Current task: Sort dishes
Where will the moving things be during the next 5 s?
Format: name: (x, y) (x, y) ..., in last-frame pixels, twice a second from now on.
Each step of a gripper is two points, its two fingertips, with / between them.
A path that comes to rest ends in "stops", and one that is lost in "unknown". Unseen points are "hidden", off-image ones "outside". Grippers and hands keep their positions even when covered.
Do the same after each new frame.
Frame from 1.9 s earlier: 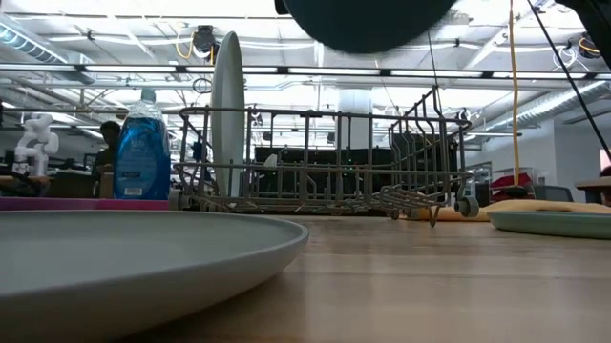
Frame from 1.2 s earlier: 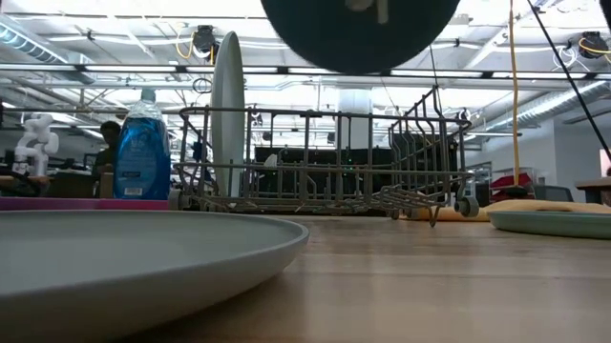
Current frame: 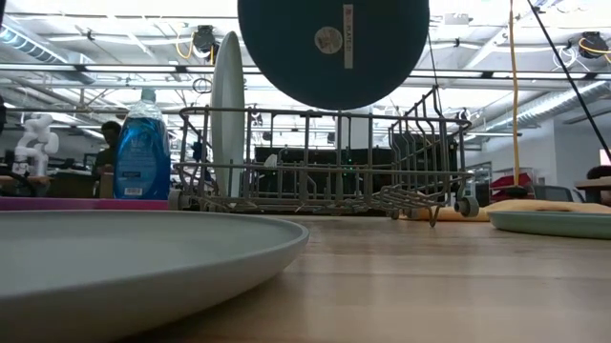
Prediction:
dark teal plate: (333, 24) (329, 27) (331, 36) (331, 45) (325, 54) (329, 58) (313, 65) (285, 69) (276, 91) (269, 114) (275, 125)
robot's right gripper: outside outside outside outside outside outside outside (295, 11)/(295, 11) (290, 23)/(290, 23) (287, 38)/(287, 38) (286, 61)/(286, 61)

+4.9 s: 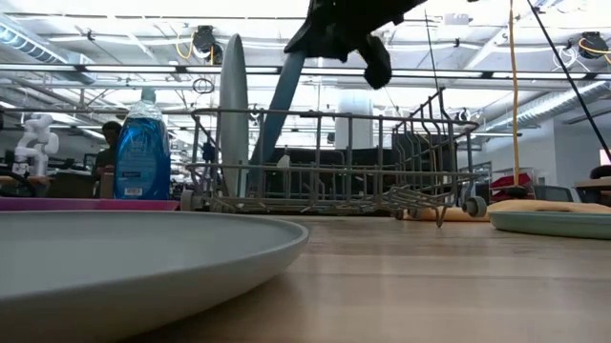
dark teal plate: (276, 122) (271, 133) (263, 129) (257, 124) (247, 120) (247, 120) (246, 119) (246, 119) (246, 119) hidden (246, 119)
large grey plate: (119, 265) (119, 265) (119, 265) (119, 265) (119, 265) (119, 265) (119, 265) (119, 265) (119, 265) (117, 265) (103, 263)
robot's right gripper: (288, 53)/(288, 53) (281, 68)/(283, 69) (257, 59)/(268, 72) (243, 50)/(259, 69) (236, 34)/(250, 55) (261, 13)/(271, 33) outside (356, 67)/(301, 57) (325, 220)/(241, 174) (285, 298)/(215, 255) (252, 296)/(247, 293)

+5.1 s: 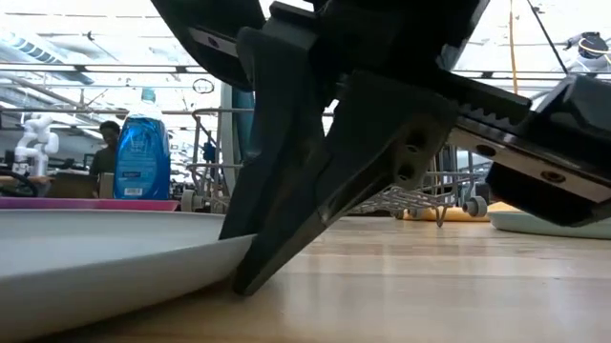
large grey plate: (100, 263) (183, 145) (266, 26) (337, 3) (358, 13) (327, 30) (305, 47) (296, 54) (293, 48) (297, 55) (300, 64)
robot's right gripper: (255, 294)/(253, 293) (346, 18)/(345, 18) outside outside outside outside outside outside outside outside outside

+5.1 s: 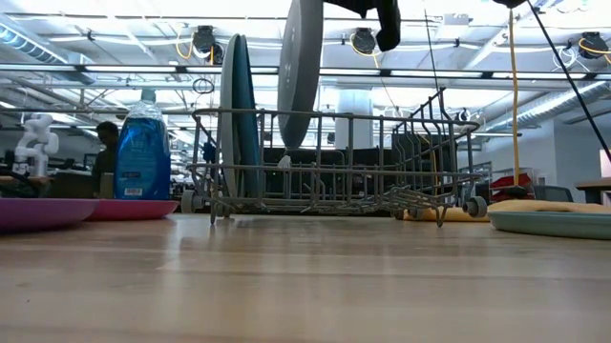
large grey plate: (300, 66) (296, 86) (292, 106) (285, 120) (273, 123) (265, 124) stops
robot's right gripper: outside (292, 13)/(293, 13) (294, 38)/(294, 38) (292, 58)/(292, 58) (277, 59)/(285, 72) (268, 7)/(280, 37) outside (576, 22)/(545, 41) outside outside outside

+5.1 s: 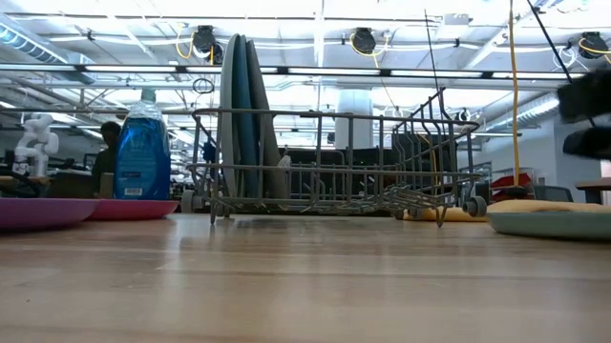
small light green plate: (563, 224) (509, 53) hidden hidden (312, 112) (313, 110) (314, 107) (329, 107) (347, 125) (343, 131) (342, 132)
robot's right gripper: outside outside outside outside (324, 48)/(324, 48) (288, 82)/(288, 82) (292, 55)/(292, 55) (329, 61)/(329, 61) (342, 72)/(342, 72) (331, 80)/(331, 80) (332, 90)/(332, 90)

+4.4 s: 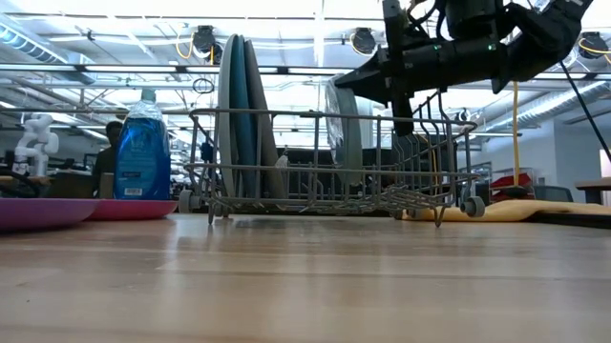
small light green plate: (344, 131) (342, 132) (340, 133) (341, 135) (344, 135) (349, 129) (357, 131) (353, 131) (347, 123) (346, 129) (348, 131)
robot's right gripper: (334, 85)/(334, 85) (332, 89)/(332, 89) (333, 95)/(334, 97) (334, 92)/(337, 100) (337, 83)/(340, 94) (344, 69)/(347, 80) (344, 71)/(348, 84) (347, 81)/(347, 82) (342, 81)/(343, 81) (347, 97)/(347, 97) (349, 105)/(349, 106)

